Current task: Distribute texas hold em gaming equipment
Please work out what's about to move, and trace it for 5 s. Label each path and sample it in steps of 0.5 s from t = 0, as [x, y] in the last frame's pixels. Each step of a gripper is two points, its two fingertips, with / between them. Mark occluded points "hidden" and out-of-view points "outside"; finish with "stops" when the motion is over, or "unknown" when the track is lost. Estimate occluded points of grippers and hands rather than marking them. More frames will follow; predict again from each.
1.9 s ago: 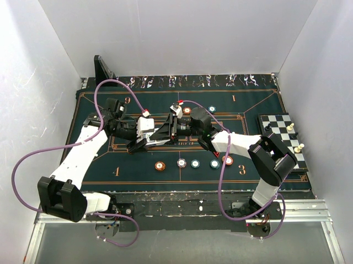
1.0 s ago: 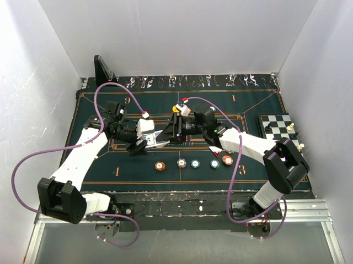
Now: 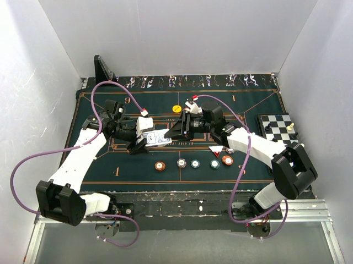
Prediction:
robot's left gripper: [148, 138]/[149, 151] [148, 138]/[150, 151] [148, 138]/[150, 151] [149, 137]/[151, 150] [151, 136]/[153, 148] [151, 135]/[153, 147] [150, 130]/[153, 149] [152, 131]/[154, 151] [151, 134]/[153, 148] [151, 136]/[153, 150] [149, 138]/[151, 151]
robot's right gripper: [165, 135]/[168, 137] [161, 136]/[166, 139] [165, 136]/[168, 138] [169, 135]/[173, 137] [158, 133]/[162, 139] [156, 135]/[157, 136] [157, 137]/[157, 138] [156, 138]/[157, 139] [156, 138]/[157, 139] [155, 138]/[159, 142] [160, 136]/[163, 139]

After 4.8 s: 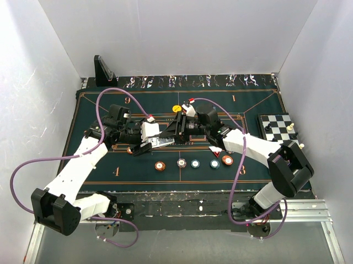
blue-backed playing card: [163, 140] [163, 140] [165, 139] [169, 137] [174, 135] [169, 127] [158, 118] [150, 111] hidden [133, 126] [132, 126]
robot's right gripper: [159, 136]/[163, 139] [162, 138]/[165, 140] [169, 136]/[169, 137] [173, 137]/[173, 137] [179, 134]/[179, 134] [188, 128]/[188, 128] [182, 110]/[182, 110] [148, 113]/[148, 113] [143, 121]/[147, 124] [152, 113]/[161, 120] [169, 117]/[176, 125]

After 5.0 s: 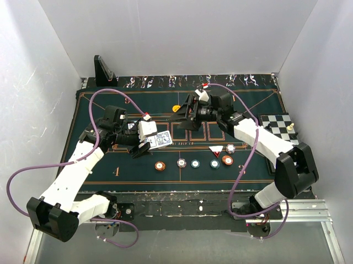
blue-backed playing card: [162, 139] [162, 141] [162, 139] [165, 140] [171, 138] [178, 133] [188, 122] [187, 106] [177, 103] [170, 106] [168, 112]
robot's left gripper: [148, 139]/[151, 152] [149, 139]/[151, 152] [149, 137]/[152, 150] [149, 137]/[151, 150] [150, 135]/[153, 149] [151, 134]/[155, 148] stops
robot's right gripper: [169, 119]/[176, 126] [158, 136]/[166, 141] [158, 138]/[162, 140] [164, 139]/[166, 141] [171, 137]/[173, 138] [179, 132]/[180, 132] [189, 125]/[189, 125] [188, 104]/[188, 104] [178, 97]/[178, 97] [171, 106]/[171, 106] [170, 109]/[177, 115]

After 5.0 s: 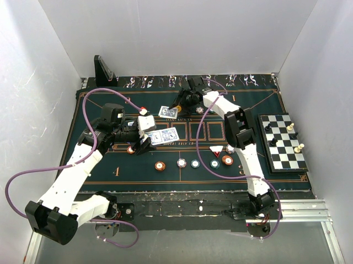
blue-backed playing card: [168, 135] [168, 135] [168, 135] [168, 135] [169, 135] [174, 135] [181, 134] [189, 134] [194, 136] [197, 140] [200, 144]
robot's right gripper: [170, 109]/[177, 115] [173, 107]/[181, 113] [185, 115]/[192, 122] [168, 128]/[176, 134] [165, 133]/[169, 135] [170, 134]/[173, 136] [177, 133]/[180, 135] [187, 134]/[187, 135] [194, 135]/[195, 135] [201, 145]/[201, 145] [203, 143]/[203, 143]

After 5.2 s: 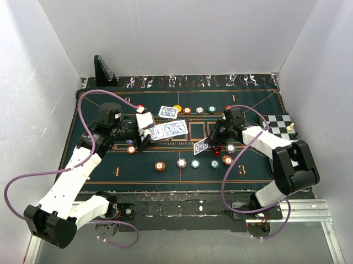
blue-backed playing card: [176, 129] [176, 130] [176, 130] [176, 131] [176, 131] [181, 133] [189, 131] [190, 136] [188, 159] [180, 175] [179, 180]
blue-backed playing card: hidden hidden hidden hidden hidden hidden [177, 131] [178, 129] [179, 127] [179, 125] [178, 124]
robot's right gripper: [205, 141]/[205, 141] [205, 136]/[216, 142] [197, 120]/[204, 127] [173, 122]/[180, 128] [168, 130]/[174, 135] [175, 132]/[178, 134] [185, 132]/[186, 132] [186, 133]/[189, 135] [188, 136]/[190, 138] [191, 143]/[191, 143] [191, 161]/[198, 164]

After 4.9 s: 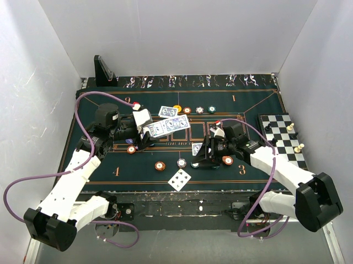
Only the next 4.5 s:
blue-backed playing card: [178, 124] [177, 124] [177, 125] [180, 124] [186, 121] [183, 108] [170, 104] [143, 114] hidden [142, 126]
robot's right gripper: [192, 161]/[198, 164] [189, 132]/[195, 135] [178, 122]/[185, 128] [179, 127]/[180, 128] [187, 123]/[187, 123] [197, 108]/[197, 108] [162, 106]/[162, 106] [140, 119]/[140, 120] [139, 121]/[146, 128] [150, 117]/[159, 124]

